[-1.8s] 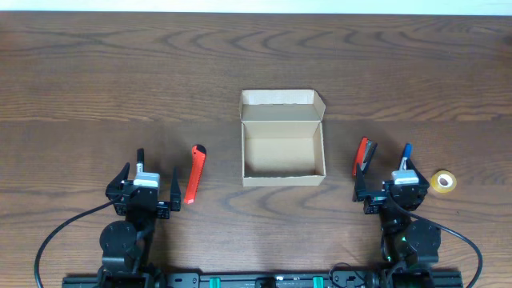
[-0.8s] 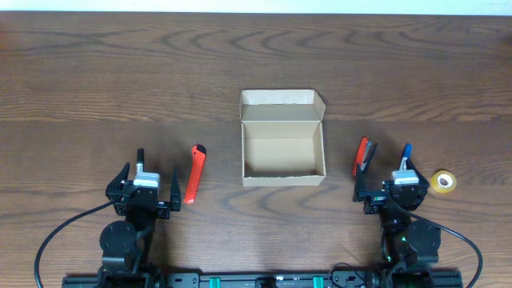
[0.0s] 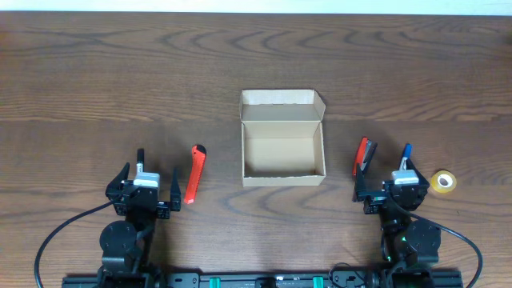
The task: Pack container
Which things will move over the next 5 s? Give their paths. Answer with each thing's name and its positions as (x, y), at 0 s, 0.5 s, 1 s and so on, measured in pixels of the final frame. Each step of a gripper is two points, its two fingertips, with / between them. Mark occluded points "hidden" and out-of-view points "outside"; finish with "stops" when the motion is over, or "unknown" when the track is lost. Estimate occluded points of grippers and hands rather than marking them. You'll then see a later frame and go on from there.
red stapler: (365, 156) (365, 156) (365, 156) (365, 156) (365, 156) (364, 156) (362, 156) (357, 154) (346, 147) (312, 148) (292, 155)
robot's right gripper: (361, 164)/(405, 160) (363, 160)/(405, 159) (364, 141)/(408, 144) (364, 140)/(404, 153) (357, 130)/(393, 147) (349, 143)/(383, 158) (339, 150)/(369, 161) (353, 153)/(354, 153) (348, 134)/(349, 134) (298, 160)/(298, 158) (279, 158)/(278, 156)

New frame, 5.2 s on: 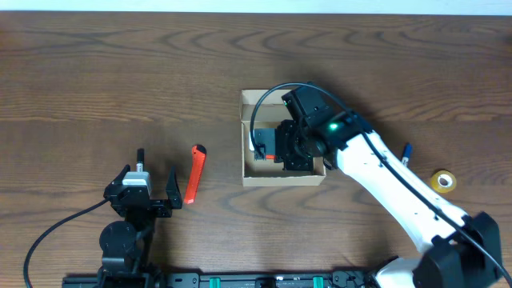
blue-capped marker: (402, 169) (402, 169) (402, 169) (402, 169) (402, 169) (402, 169) (402, 169) (402, 169) (402, 169) (394, 164) (373, 143)
robot's right gripper: (275, 156)/(275, 155) (276, 159)/(276, 158) (281, 168)/(281, 159) (279, 167)/(280, 149) (298, 123)/(323, 101) (435, 126)/(474, 151) (396, 155)/(427, 175) (385, 161)/(413, 177) (381, 154)/(408, 169) (393, 160)/(393, 160) (372, 154)/(372, 154)

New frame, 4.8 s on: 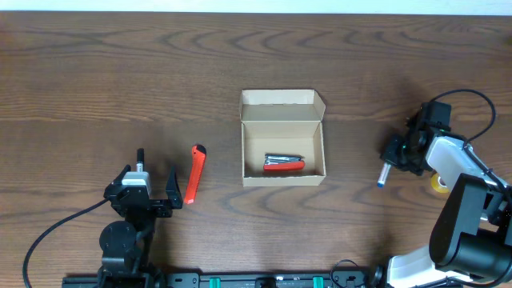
blue-capped marker: (390, 162) (346, 113) (326, 128) (306, 143) (286, 158) stops
robot's right gripper: (386, 158)/(386, 158) (339, 107)/(339, 107) (289, 130)/(289, 130) (281, 145)/(281, 145) (277, 165)/(276, 152) (286, 139)/(296, 118) (431, 105)/(460, 117) (416, 153)/(440, 169) (429, 158)/(452, 175) (423, 158)/(446, 175) (425, 157)/(448, 174)

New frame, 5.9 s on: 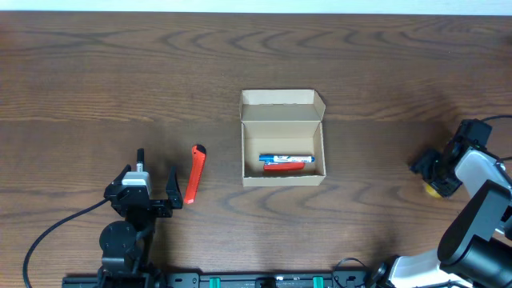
yellow tape roll: (436, 186) (402, 159) (335, 133) (295, 134) (286, 147) stops
robot's left gripper: (130, 166)/(172, 167) (130, 166)/(172, 167) (130, 167)/(172, 167) (130, 166)/(172, 167) (130, 166)/(172, 167) (130, 167)/(172, 167) (124, 172)/(167, 169) (125, 136)/(169, 130) (148, 140)/(188, 141) (169, 158)/(205, 163) (174, 174)/(209, 178)
robot's right gripper: (416, 171)/(430, 183) (404, 164)/(404, 164) (324, 117)/(324, 117) (295, 138)/(295, 138) (288, 155)/(288, 155) (287, 166)/(283, 150) (288, 131)/(291, 106) (378, 80)/(420, 56) (413, 76)/(460, 65) (422, 94)/(468, 95) (423, 94)/(468, 96)

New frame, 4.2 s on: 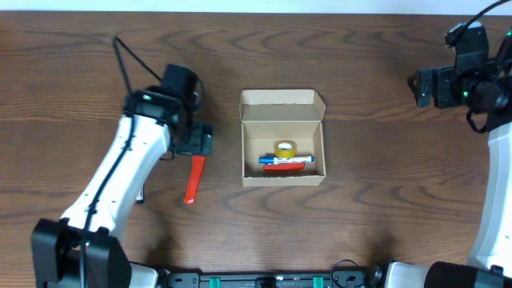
red utility knife: (194, 174) (194, 174) (194, 174) (194, 174) (195, 173) (214, 158) (244, 136) (261, 133) (272, 136) (276, 153) (277, 169)
robot's left gripper: (165, 143)/(203, 148) (170, 164)/(206, 169) (176, 179)/(211, 182) (176, 184)/(211, 187) (193, 183)/(195, 183) (201, 152)/(203, 152) (237, 134)/(238, 136) (271, 139)/(272, 142) (267, 141)/(267, 143) (273, 153)/(273, 155) (265, 148)/(266, 169)
robot's right gripper: (418, 79)/(465, 72) (424, 94)/(469, 96) stops

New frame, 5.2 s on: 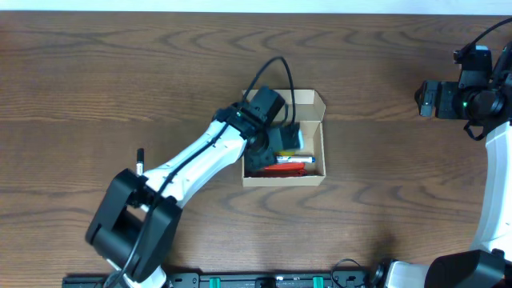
black-capped marker: (140, 176) (140, 176) (140, 176) (140, 176) (140, 176) (140, 176) (146, 173) (162, 167) hidden hidden hidden
robot's left gripper: (268, 137)/(272, 158) (192, 99)/(222, 131) (94, 143)/(135, 141) (115, 173)/(152, 168) (123, 174)/(160, 172) (128, 175)/(162, 173) (141, 174)/(149, 173) (161, 171)/(162, 171) (221, 107)/(221, 108) (289, 135)/(289, 136) (284, 149)/(284, 150)
robot's right gripper: (421, 94)/(466, 96) (421, 94)/(466, 96) (420, 94)/(465, 96) (420, 93)/(464, 95) (420, 93)/(464, 95) (420, 93)/(464, 95) (420, 93)/(464, 95) (420, 93)/(464, 95) (421, 92)/(465, 94) (446, 92)/(491, 99) (445, 93)/(488, 100)

